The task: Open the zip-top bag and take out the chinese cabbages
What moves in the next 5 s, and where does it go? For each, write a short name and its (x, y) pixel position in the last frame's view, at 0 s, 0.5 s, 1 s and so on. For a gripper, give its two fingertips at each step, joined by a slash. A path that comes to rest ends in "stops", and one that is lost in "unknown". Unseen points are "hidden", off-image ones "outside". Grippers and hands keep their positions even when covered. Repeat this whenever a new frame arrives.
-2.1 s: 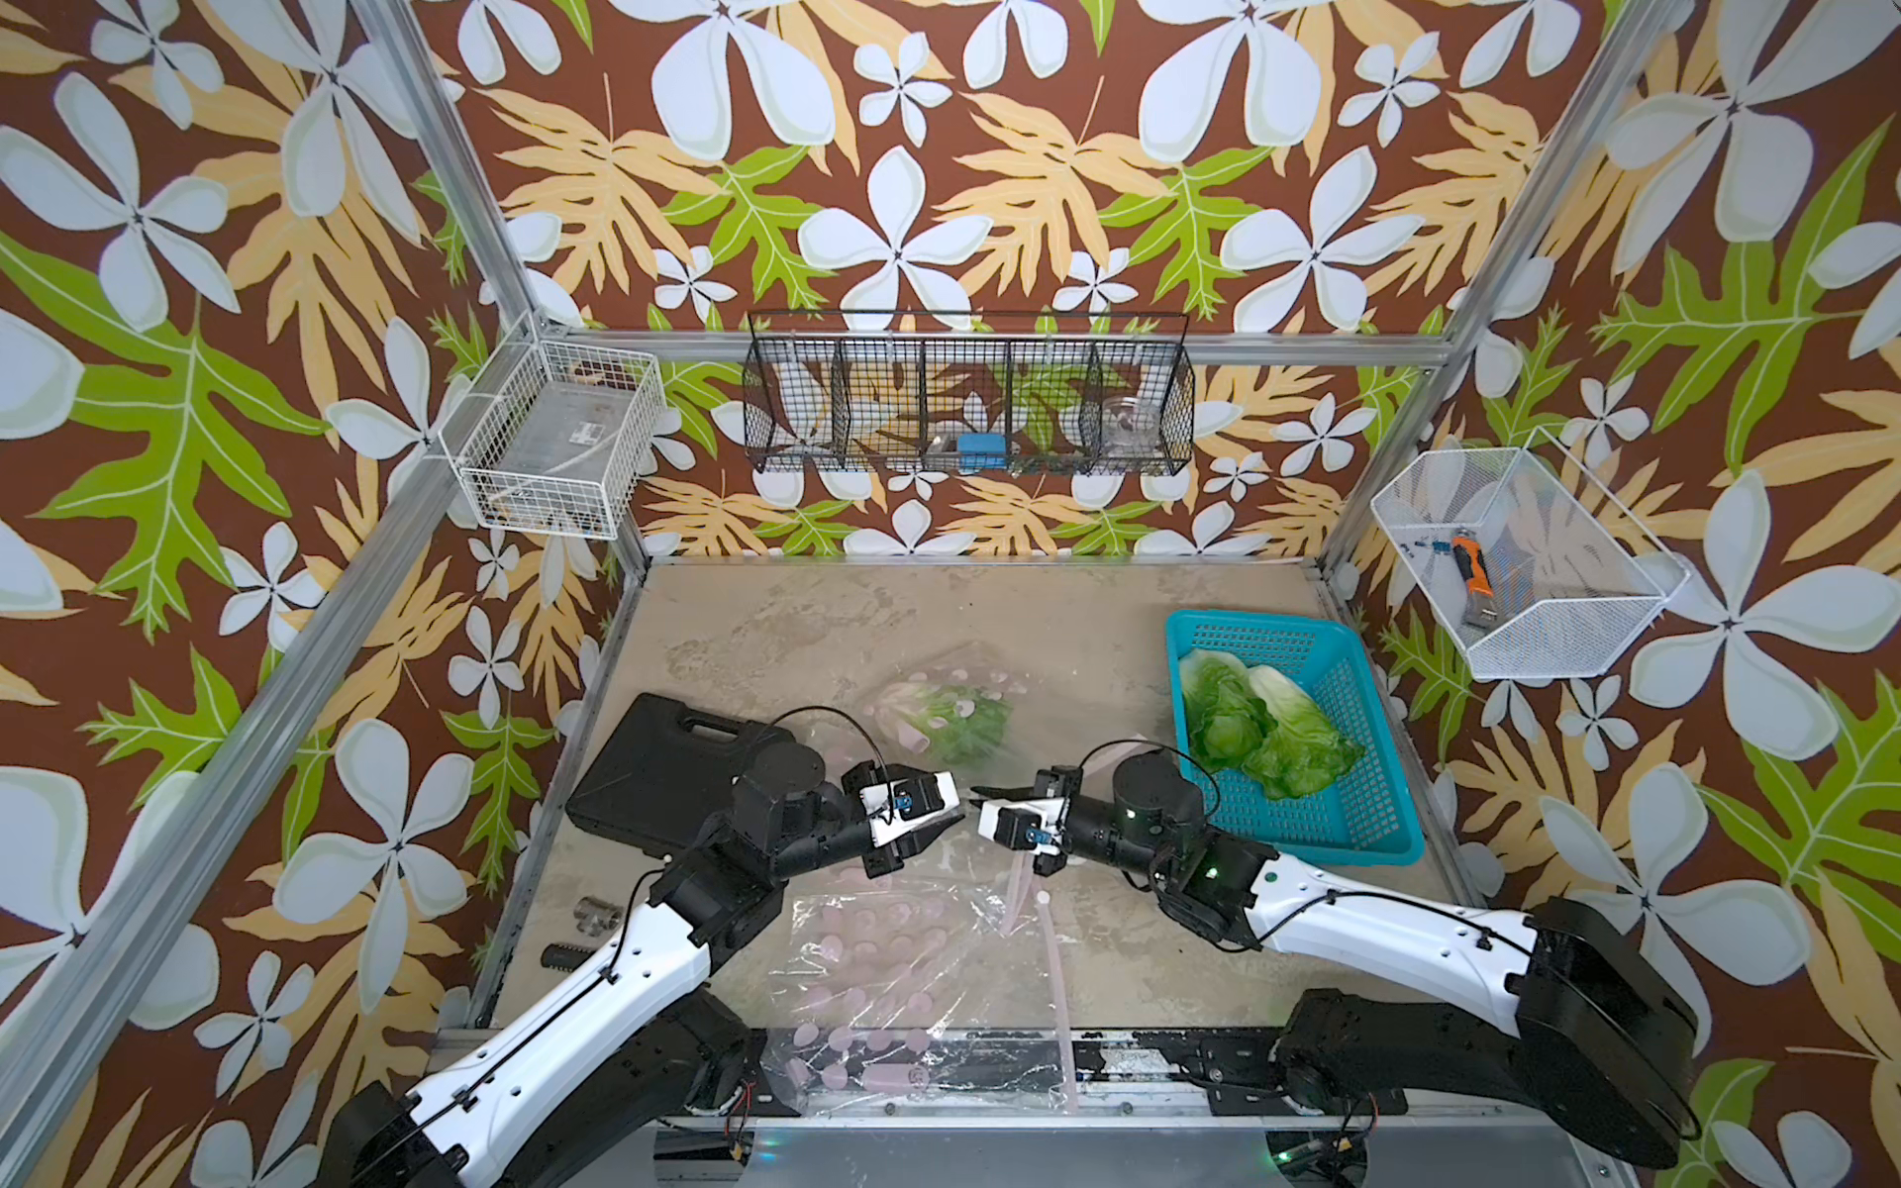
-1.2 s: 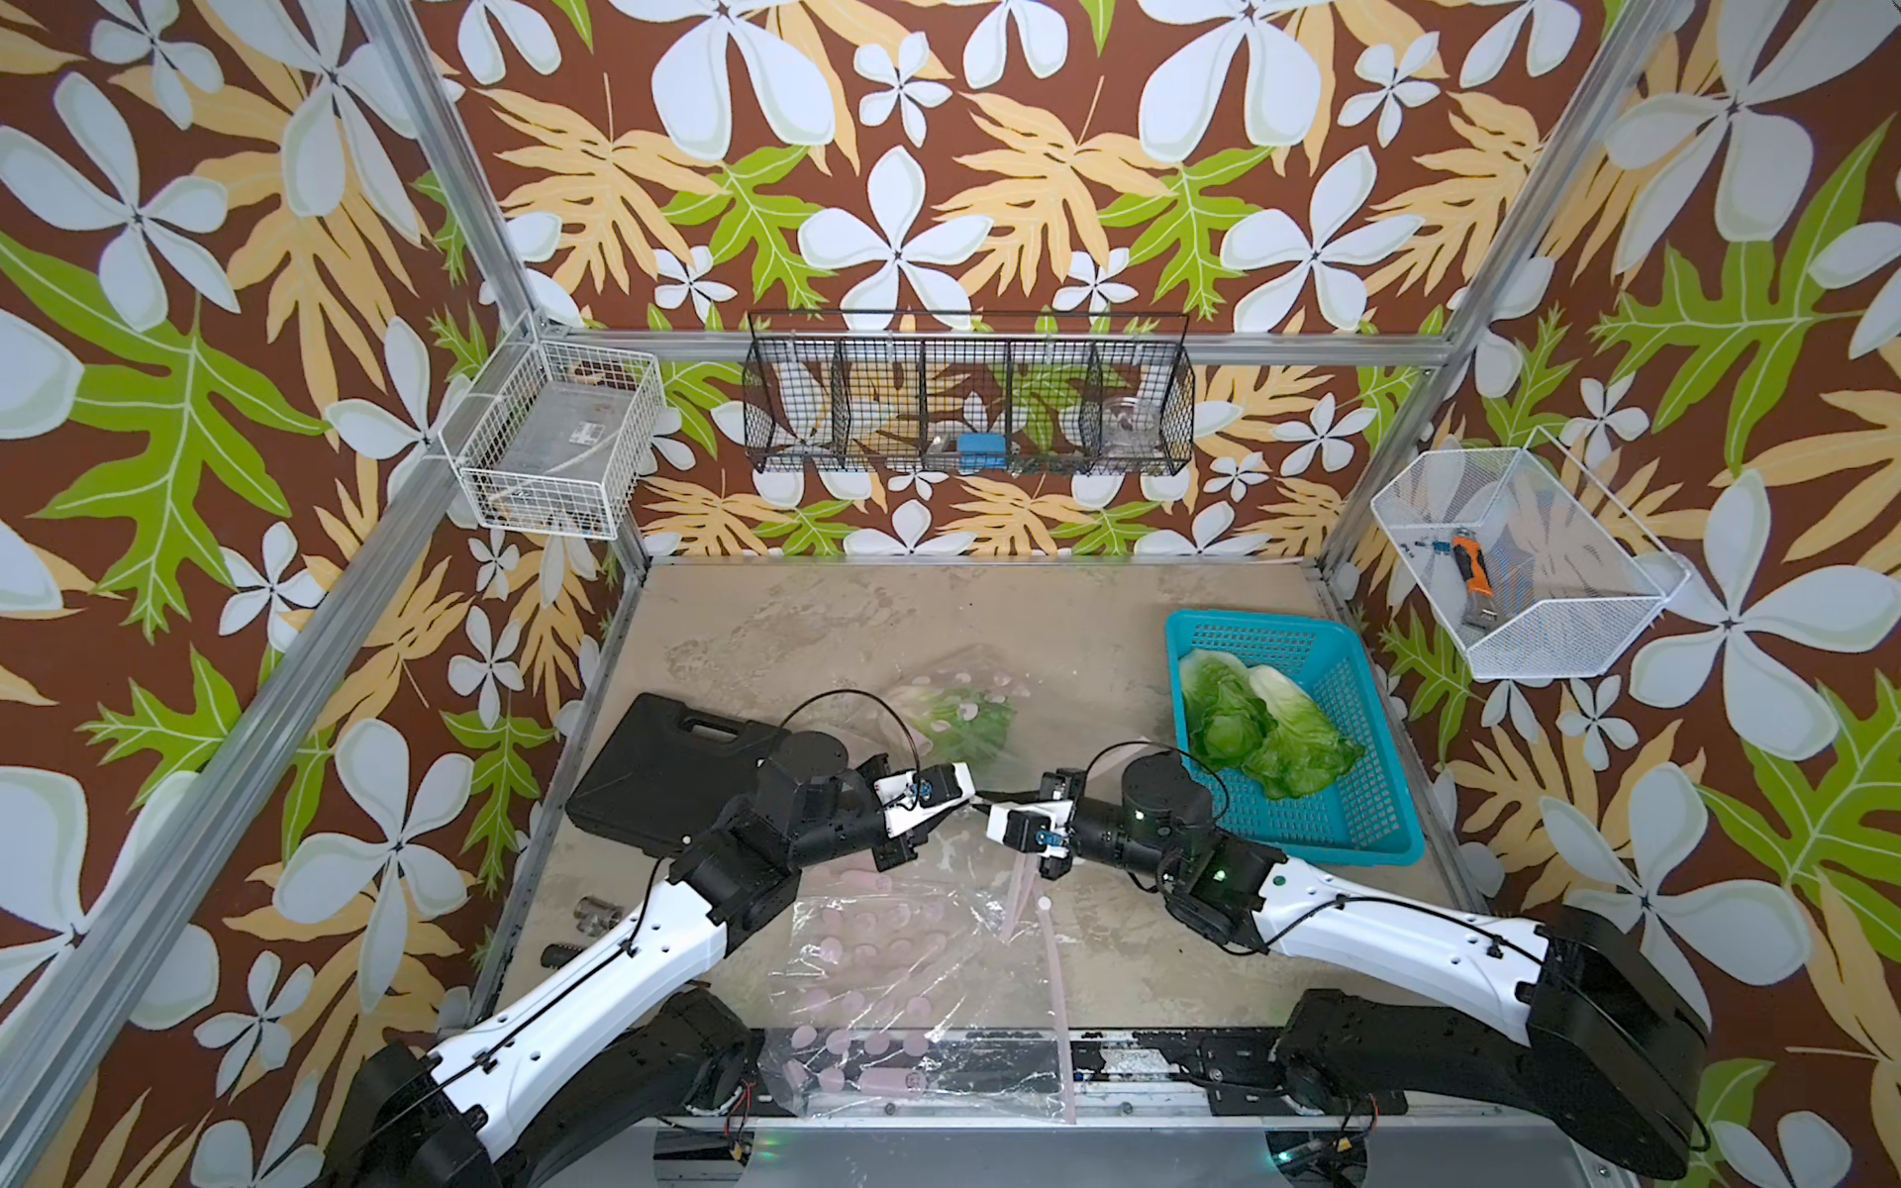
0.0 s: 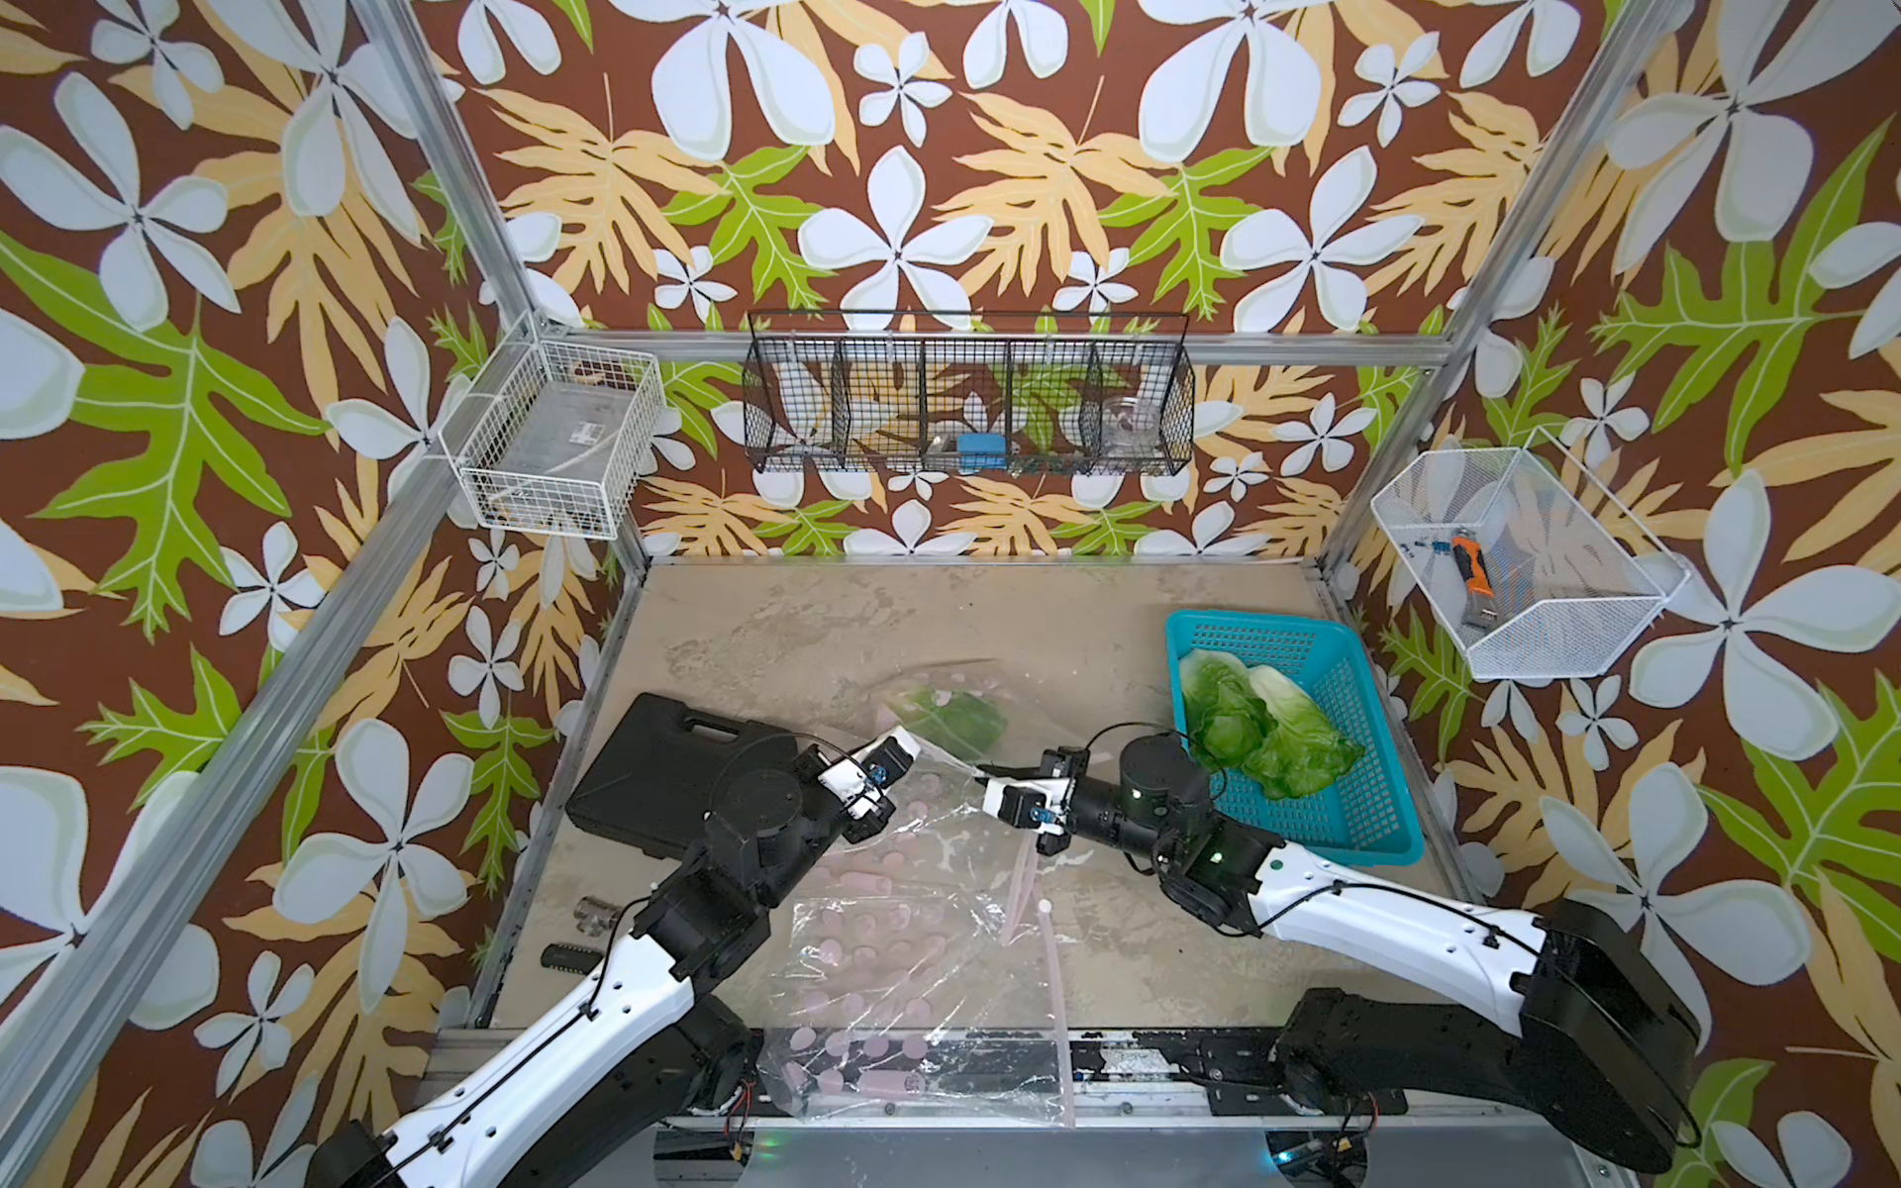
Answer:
clear zip-top bag with pink dots: (950, 722) (938, 714) (938, 712) (941, 710) (933, 710) (930, 710) (925, 712) (921, 713) (917, 713) (908, 714) (900, 716)
chinese cabbage: (950, 716) (932, 707) (921, 708) (912, 710) (909, 713) (909, 713) (909, 713) (908, 714) (905, 716) (896, 721) (888, 725)
robot's left gripper: (887, 731)/(889, 733) (839, 704)/(841, 705) (831, 703)/(833, 704) (878, 731)/(880, 733) (896, 747)/(898, 748) (900, 748)/(902, 750) (905, 752)/(906, 754) (917, 764)/(919, 766) (884, 719)/(924, 763) (842, 625)/(876, 638) (857, 658)/(879, 662)
robot's right gripper: (980, 775)/(981, 769) (1003, 755)/(1005, 749) (1023, 742)/(1025, 737) (1036, 736)/(1054, 708) (1023, 721)/(1025, 718) (993, 739)/(994, 738) (977, 747)/(979, 745) (950, 770)/(970, 743) (938, 758)/(972, 729) (946, 752)/(976, 727) (931, 752)/(959, 725)

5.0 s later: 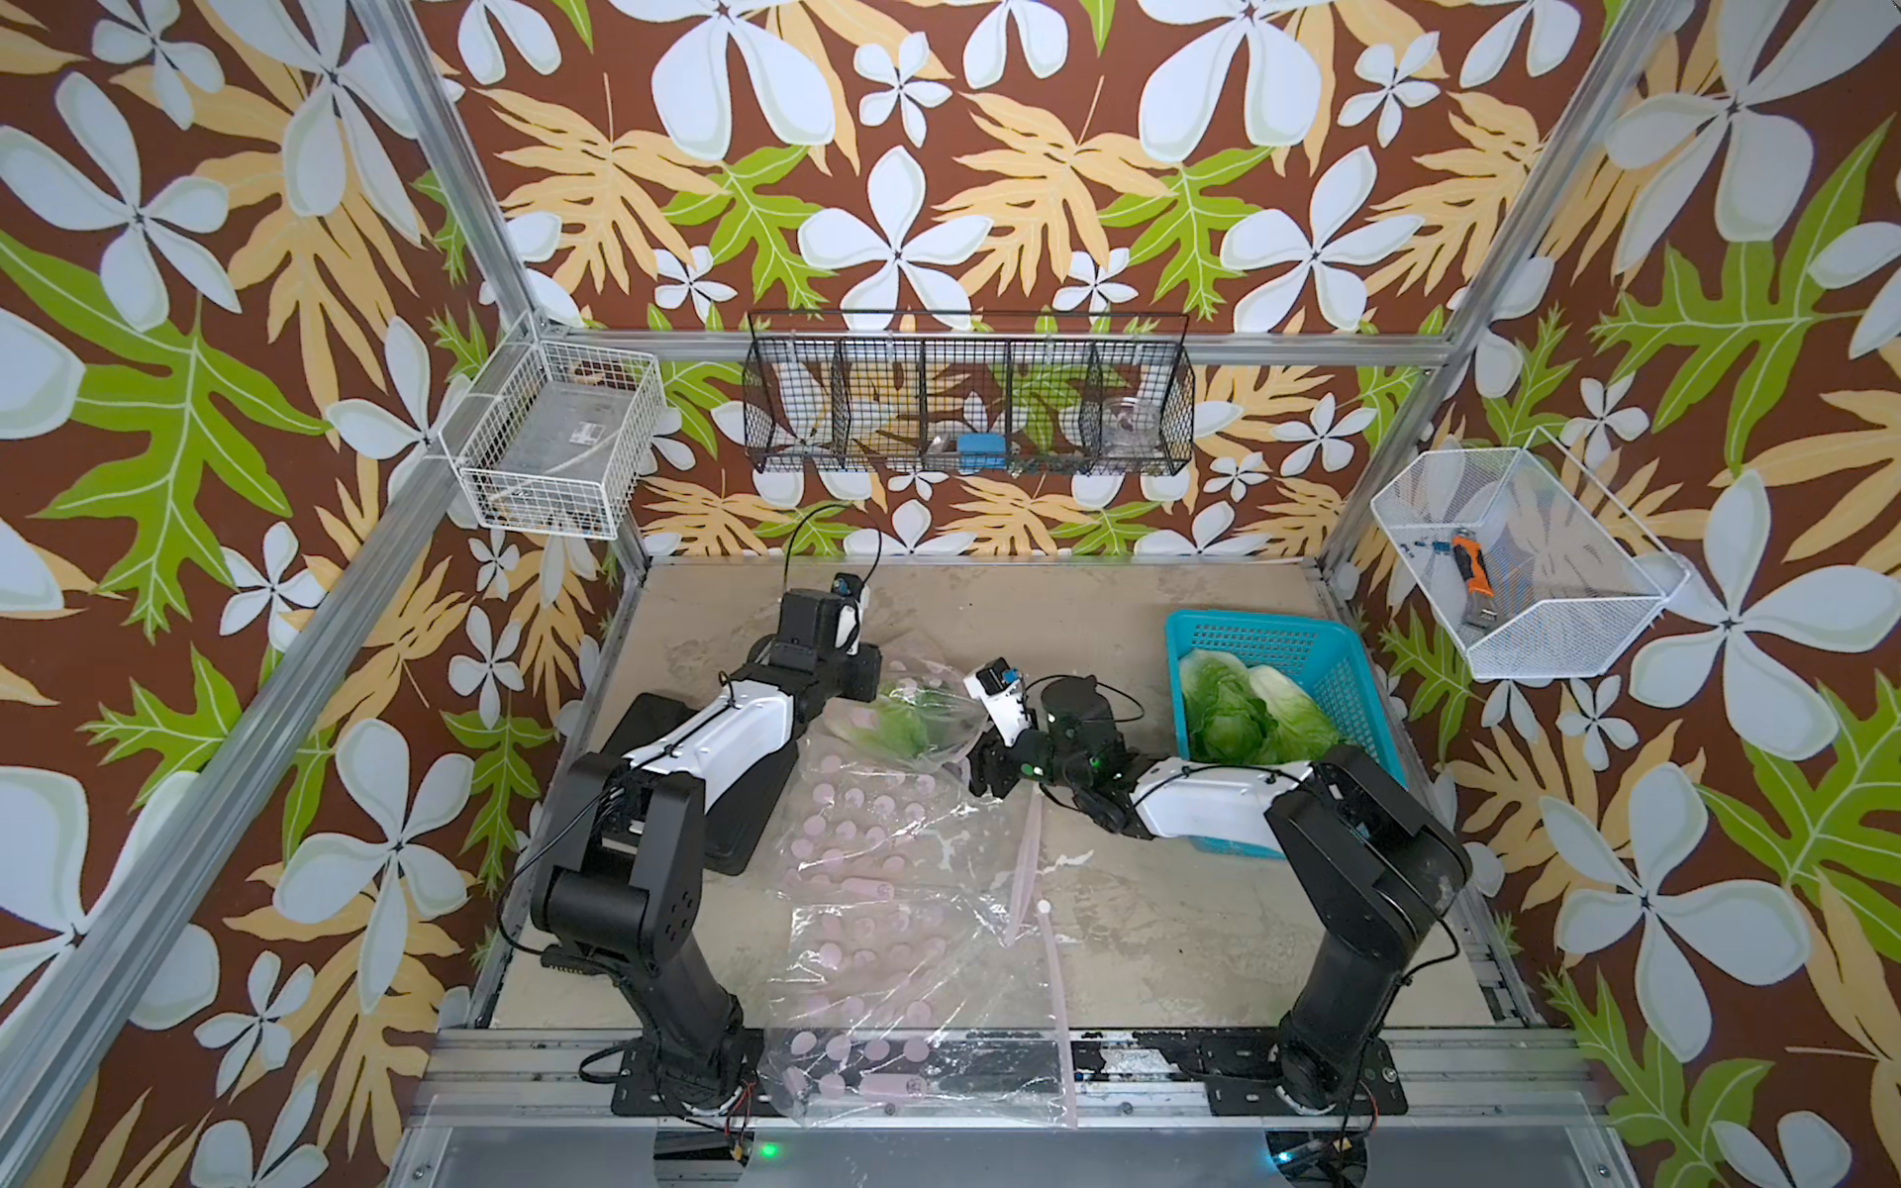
clear zip-top bag with pink dots: (900, 716) (901, 721) (903, 720) (906, 719) (911, 718) (916, 716) (933, 707) (959, 692) (980, 680) stops
chinese cabbage: (888, 725) (888, 728) (888, 731) (888, 734) (893, 734) (898, 734) (918, 722) (947, 702) (971, 687) stops
robot's left gripper: (856, 655)/(879, 660) (877, 681)/(878, 681) (885, 686)/(886, 686) (891, 691)/(892, 691) (901, 698)/(902, 698) (896, 692)/(905, 694) (791, 614)/(868, 616) (858, 679)/(911, 665) (887, 699)/(903, 682) stops
robot's right gripper: (934, 753)/(962, 726) (926, 760)/(954, 736) (909, 744)/(930, 728) (908, 756)/(932, 739) (895, 744)/(910, 734) (894, 741)/(896, 741) (949, 708)/(951, 707) (990, 714)/(991, 713) stops

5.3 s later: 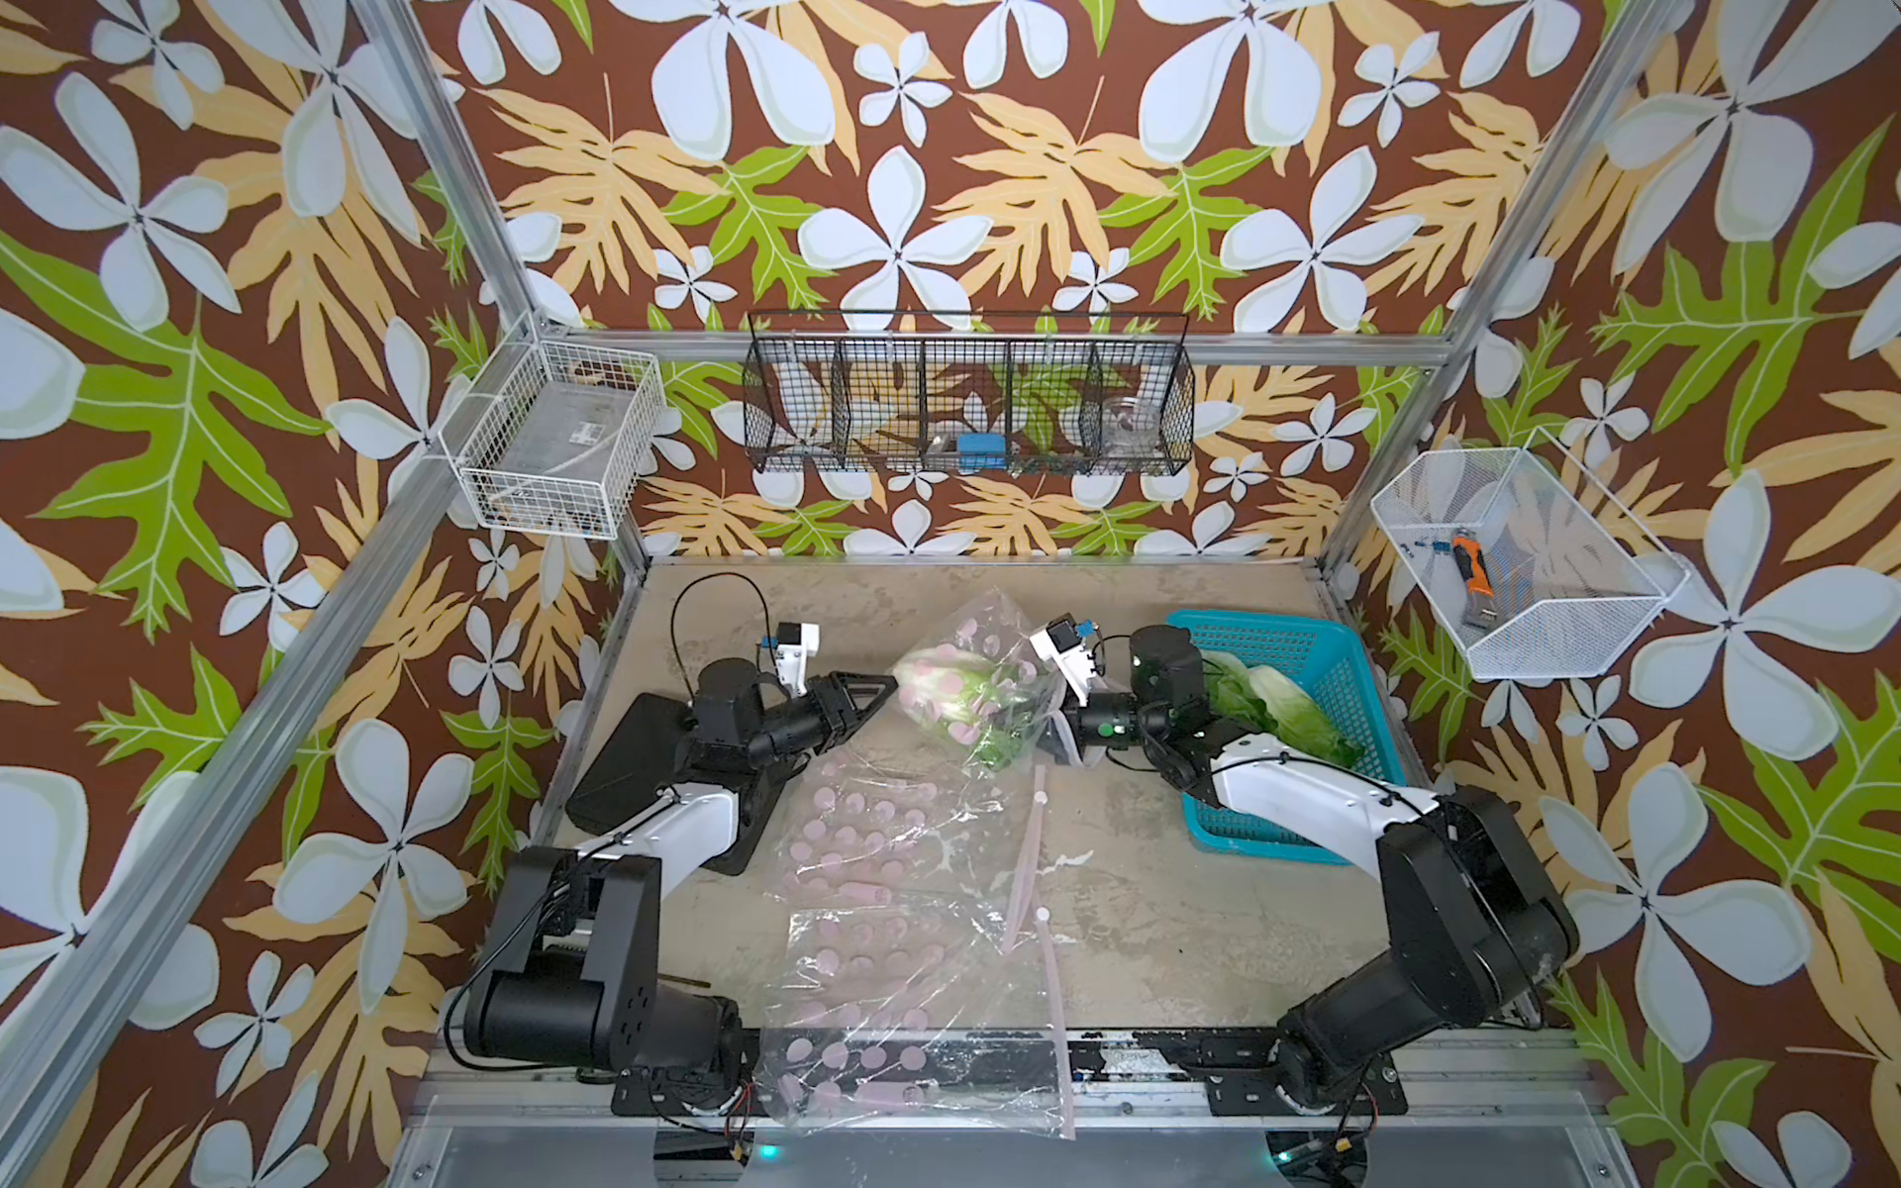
clear zip-top bag with pink dots: (980, 677) (977, 679) (982, 700) (978, 738) (977, 729) (975, 729) (968, 769) (965, 769) (960, 767) (944, 768) (917, 773)
chinese cabbage: (968, 695) (967, 697) (970, 718) (966, 755) (965, 742) (961, 741) (959, 781) (959, 784) (959, 776) stops
robot's left gripper: (887, 692)/(895, 681) (891, 682)/(891, 681) (833, 675)/(834, 674) (837, 721)/(865, 701) (864, 750)/(893, 723) (889, 724)/(889, 723) (892, 762)/(893, 761) (887, 767)/(888, 766) (889, 774)/(890, 772) (868, 743)/(870, 741) (810, 747)/(812, 746)
robot's right gripper: (993, 720)/(993, 719) (992, 718)/(993, 716) (1007, 742)/(1008, 741) (1003, 776)/(1005, 775) (995, 760)/(996, 758) (994, 757)/(995, 754) (998, 797)/(1008, 783) (992, 820)/(1011, 800) (988, 808)/(1002, 795) (989, 786)/(990, 784) (999, 795)/(1000, 793)

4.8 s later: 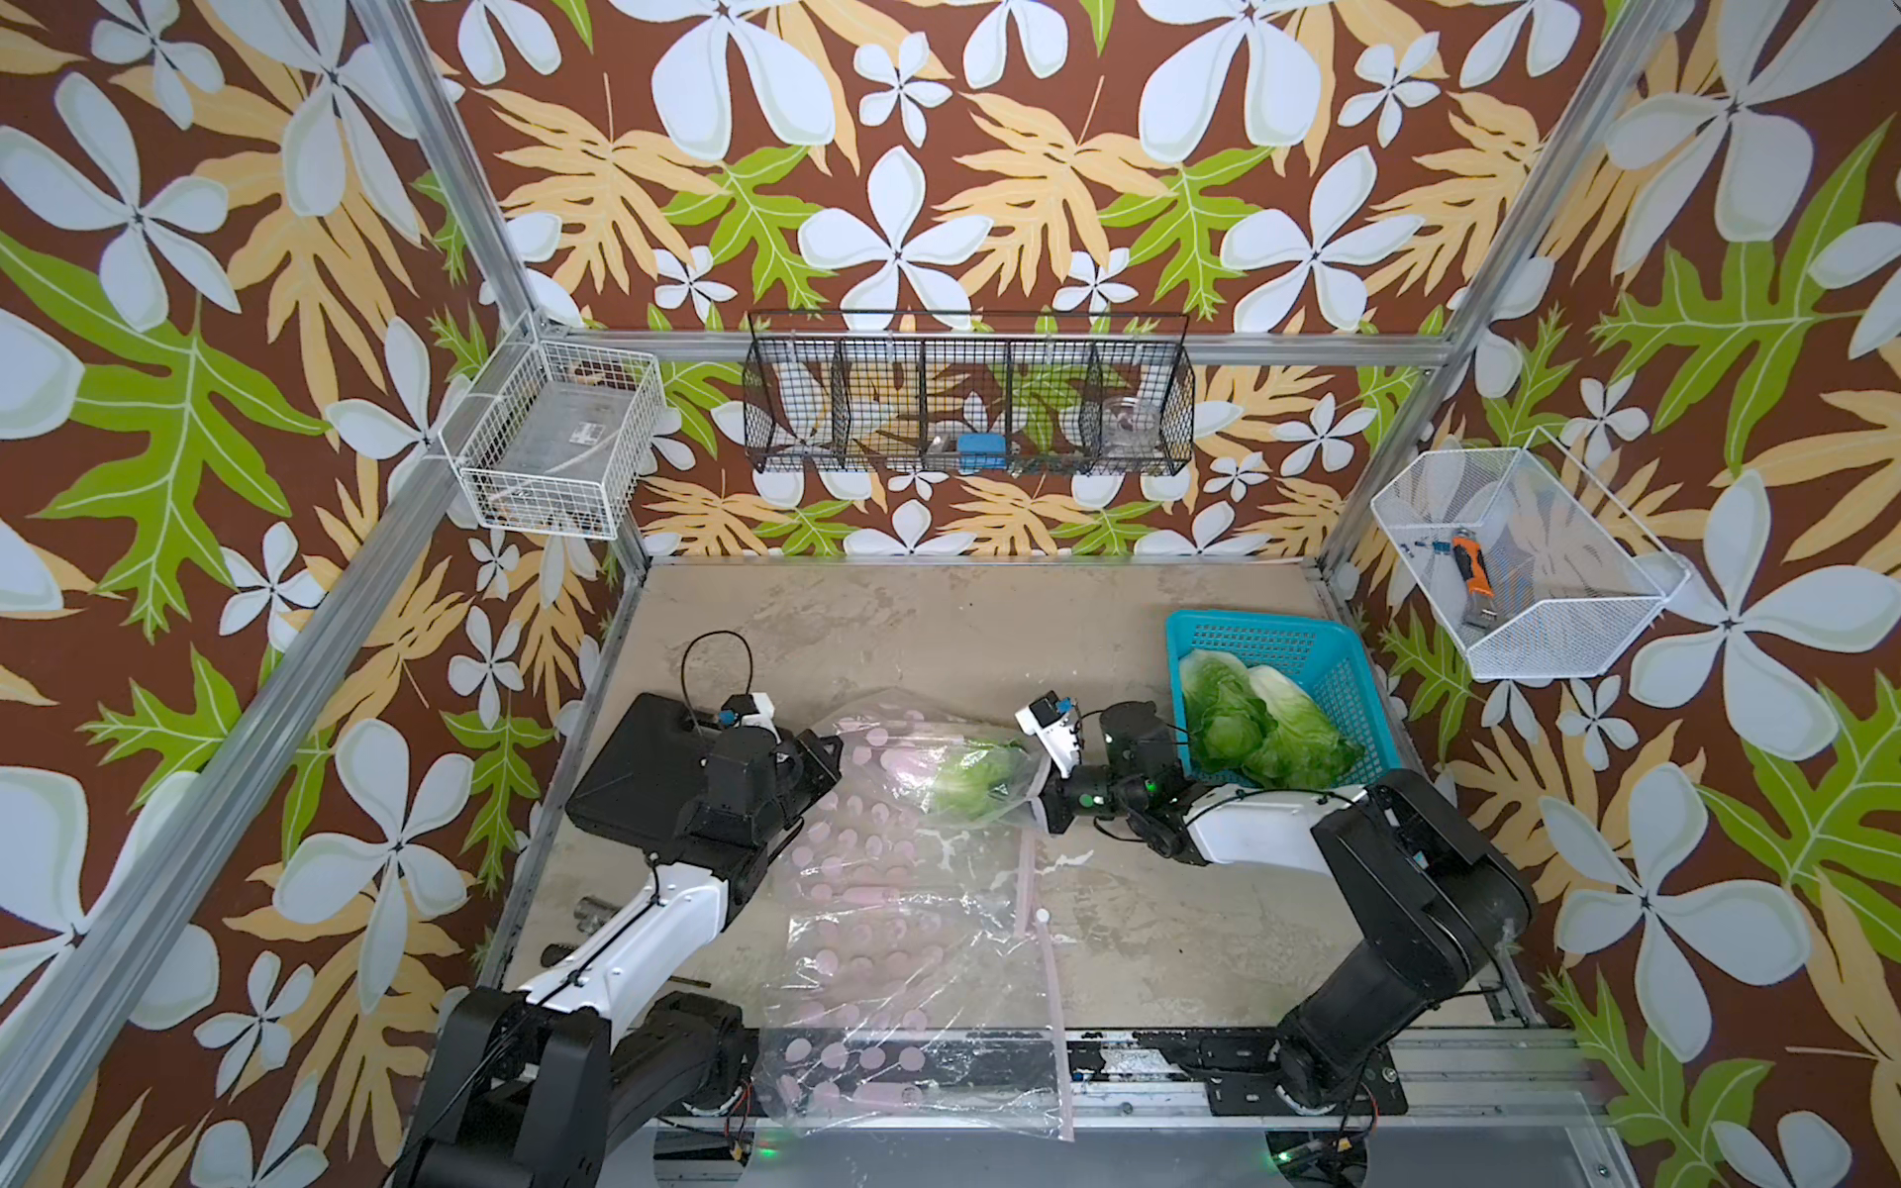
clear zip-top bag with pink dots: (933, 769) (907, 775) (894, 773) (895, 762) (899, 786) (919, 765) (949, 753) stops
chinese cabbage: (954, 775) (964, 765) (987, 750) (1029, 703) (1113, 625) (1215, 613) (1257, 685) (1265, 742) (1268, 793) stops
robot's left gripper: (835, 740)/(836, 739) (788, 746)/(790, 746) (775, 742)/(777, 741) (781, 740)/(782, 739) (761, 749)/(763, 748) (762, 722)/(828, 692) (824, 716)/(889, 716) (859, 730)/(917, 742) stops
robot's right gripper: (992, 790)/(994, 789) (1005, 790)/(1006, 788) (1044, 766)/(1045, 763) (1081, 727)/(1084, 724) (1123, 668)/(1126, 665) (1215, 662)/(1219, 660) (1261, 717)/(1265, 716) (1255, 784)/(1259, 784) (1238, 786)/(1249, 789) (1301, 712)/(1345, 723) (1295, 779)/(1297, 779)

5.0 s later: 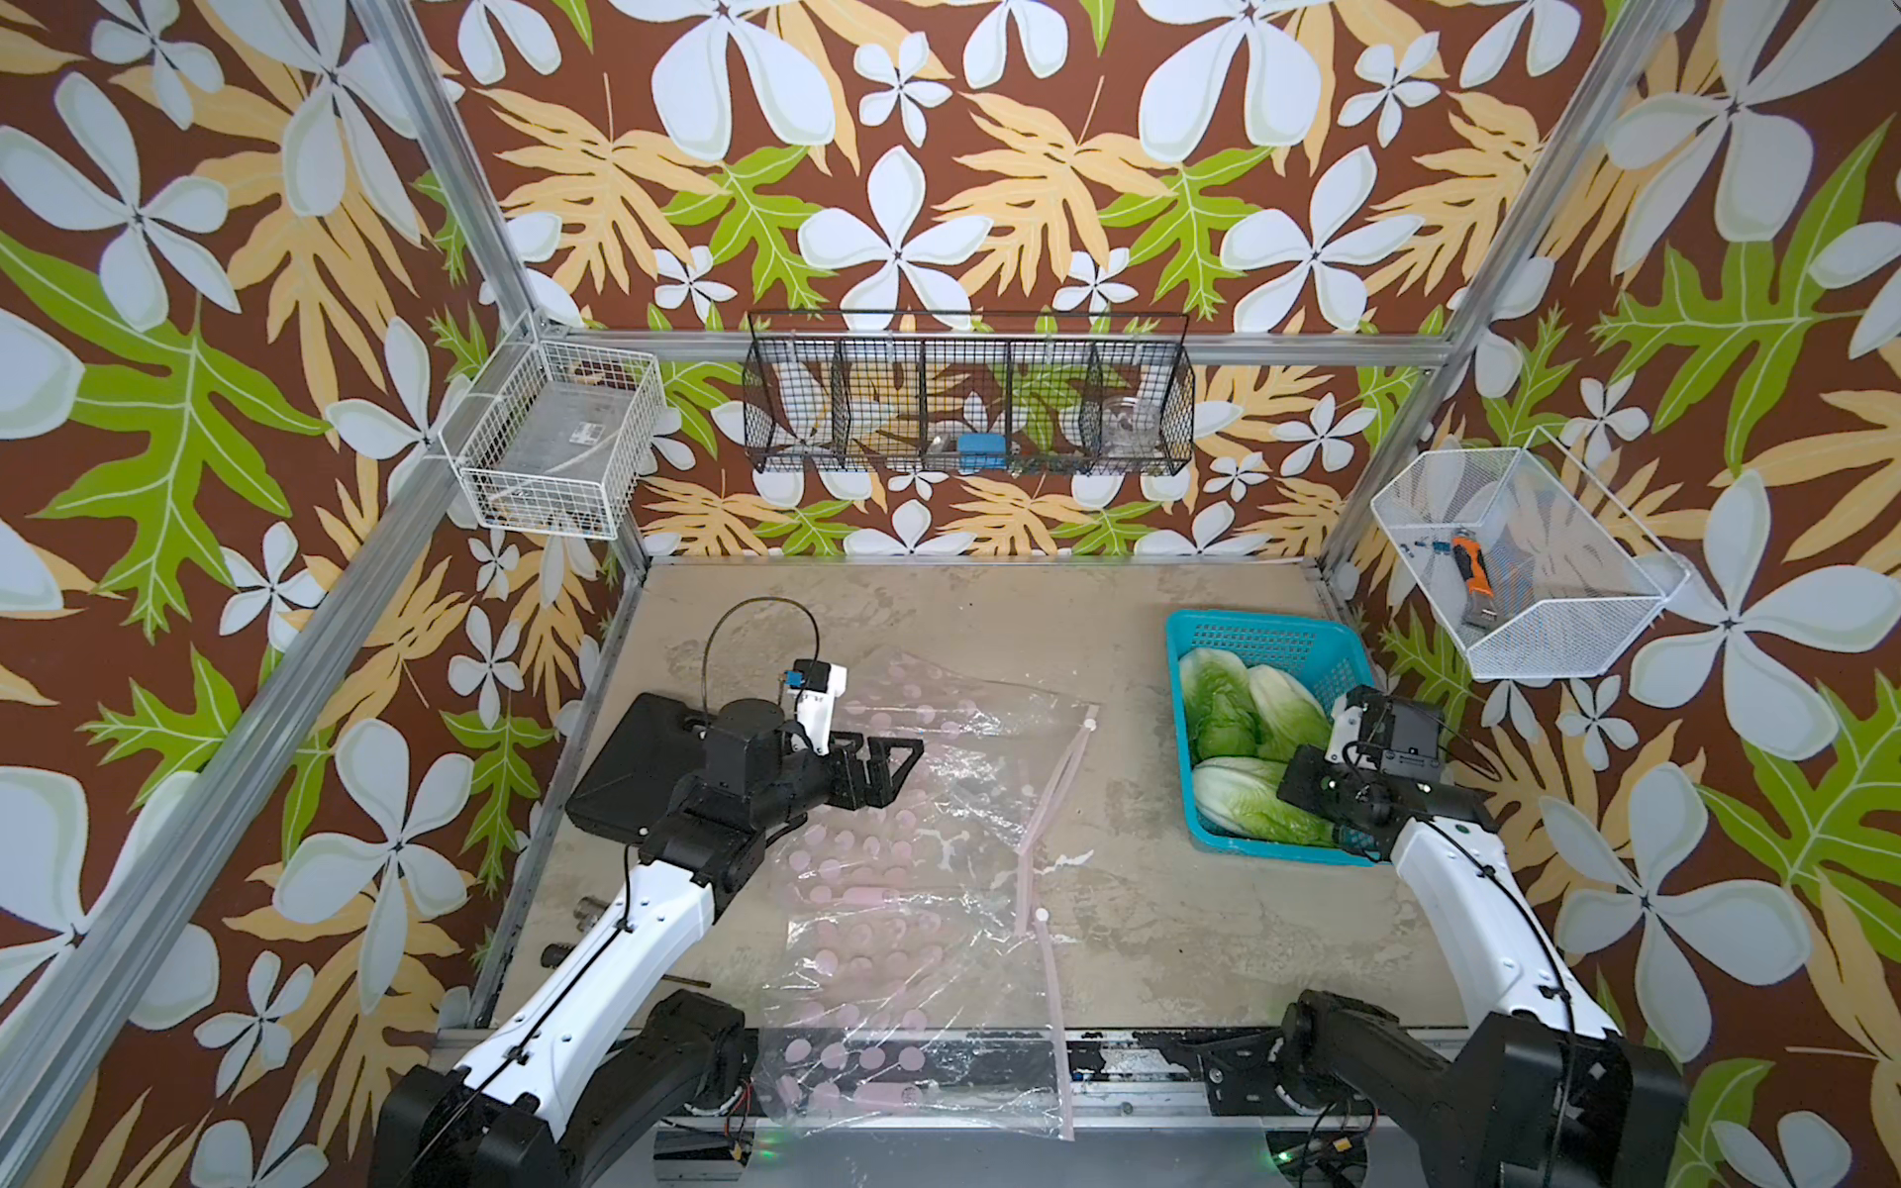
clear zip-top bag with pink dots: (954, 751) (954, 751) (954, 751) (954, 751) (954, 751) (954, 751) (936, 751) (906, 749) (887, 747) stops
chinese cabbage: (1271, 799) (1271, 799) (1271, 799) (1271, 799) (1271, 799) (1271, 799) (1220, 762) (1136, 699) (1092, 674) stops
teal plastic basket: (1286, 734) (1286, 734) (1286, 734) (1286, 734) (1286, 734) (1286, 734) (1228, 700) (1132, 643) (1083, 621) stops
chinese cabbage: (1221, 707) (1221, 707) (1221, 707) (1221, 707) (1221, 707) (1221, 707) (1165, 680) (1071, 636) (1026, 616) stops
chinese cabbage: (1289, 722) (1289, 722) (1289, 722) (1289, 722) (1289, 722) (1289, 722) (1234, 688) (1142, 631) (1095, 606) stops
robot's left gripper: (864, 738)/(920, 746) (859, 741)/(916, 748) (854, 742)/(913, 748) (850, 748)/(910, 752) (847, 747)/(908, 750) (846, 748)/(907, 751) (844, 750)/(905, 753) (837, 748)/(900, 750) (825, 743)/(889, 744) (743, 736)/(814, 739) (678, 755)/(760, 745)
robot's right gripper: (1295, 779)/(1297, 779) (1291, 722)/(1325, 737) (1228, 658)/(1244, 663) (1216, 720)/(1219, 721) (1186, 656)/(1220, 662) (1168, 728)/(1209, 729) (1169, 756)/(1177, 756) (1055, 690)/(1064, 688) (991, 641)/(1030, 631) (1192, 712)/(1264, 704) (1216, 756)/(1296, 761)

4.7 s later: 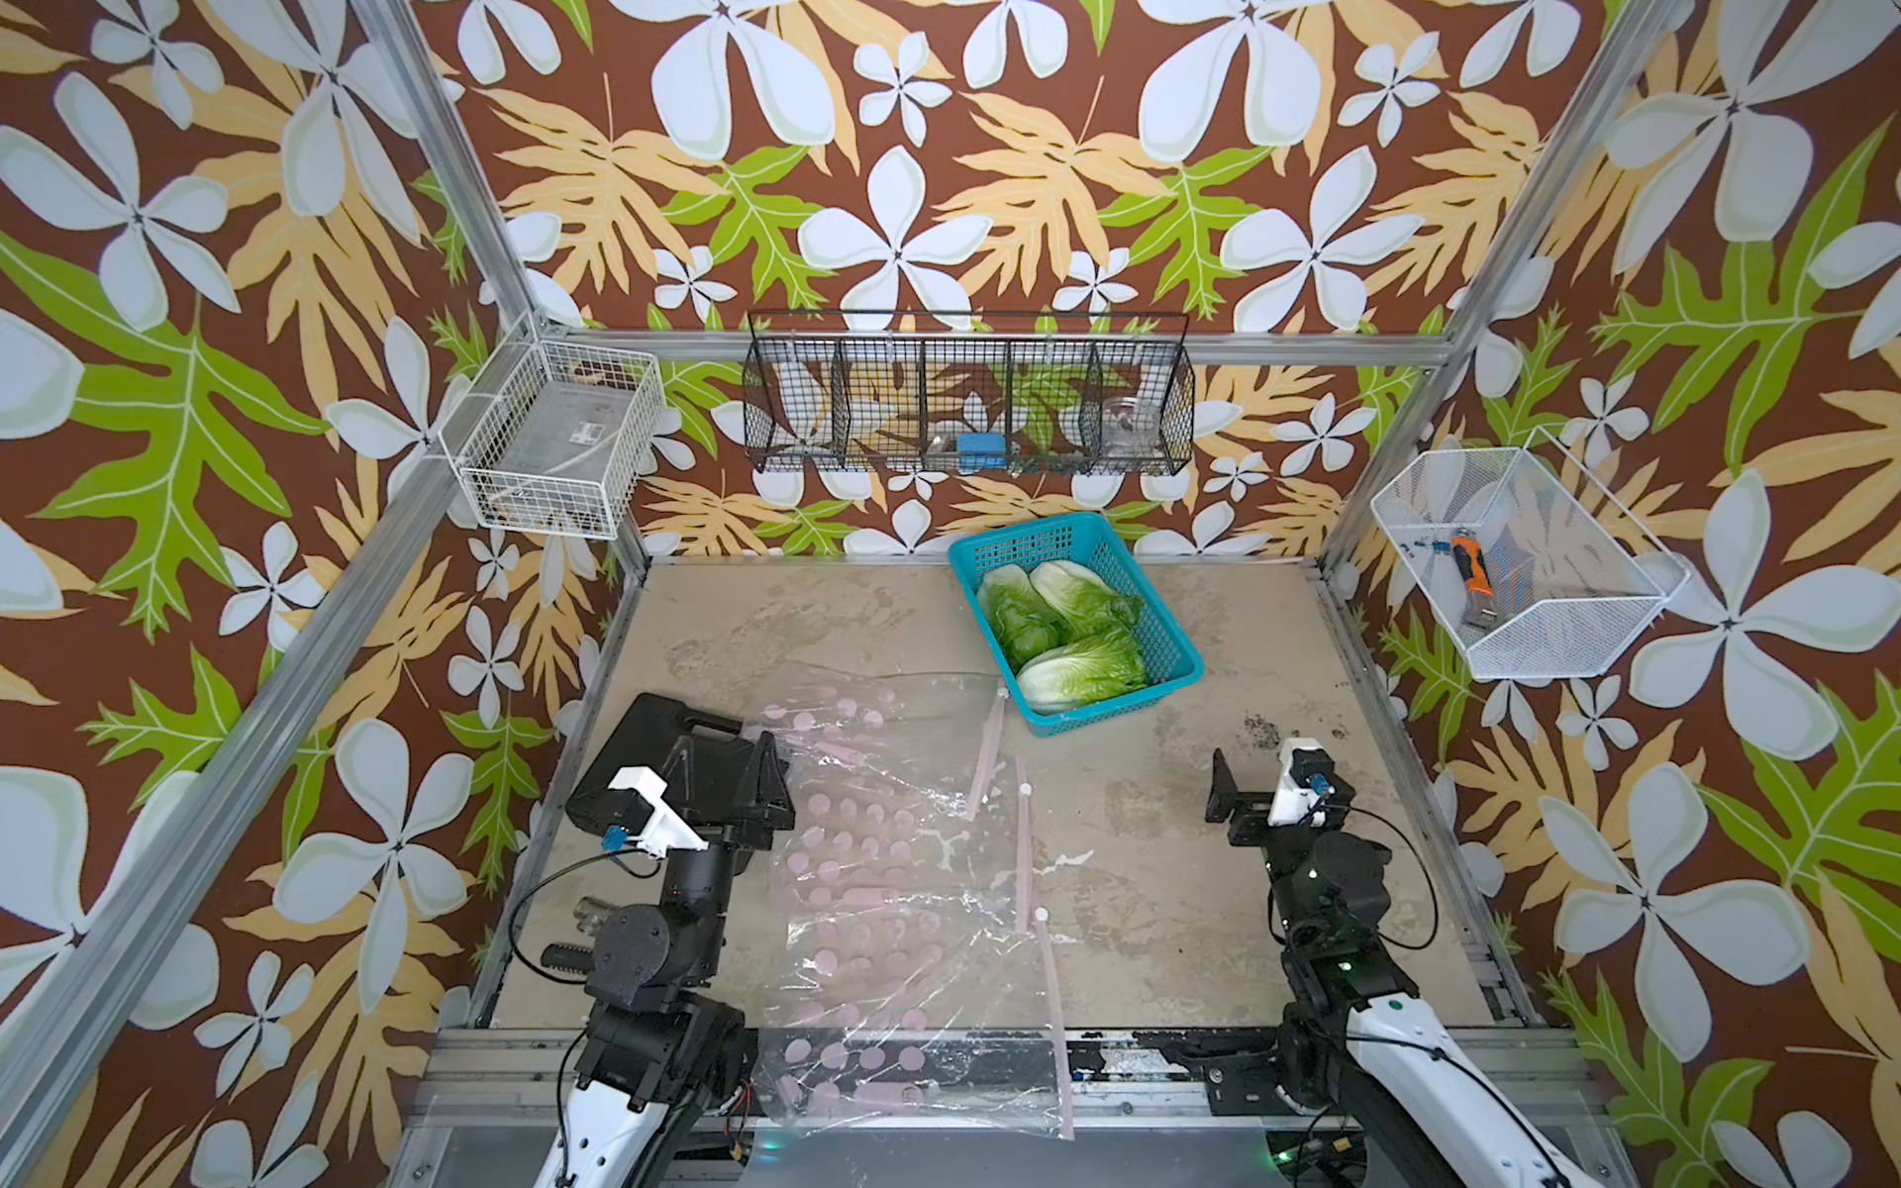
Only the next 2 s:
robot's left gripper: (689, 738)/(768, 734) (656, 767)/(731, 747) (655, 787)/(723, 756) (681, 755)/(755, 733) (694, 737)/(770, 720)
robot's right gripper: (1217, 753)/(1299, 754) (1218, 755)/(1293, 760) (1203, 733)/(1280, 731) stops

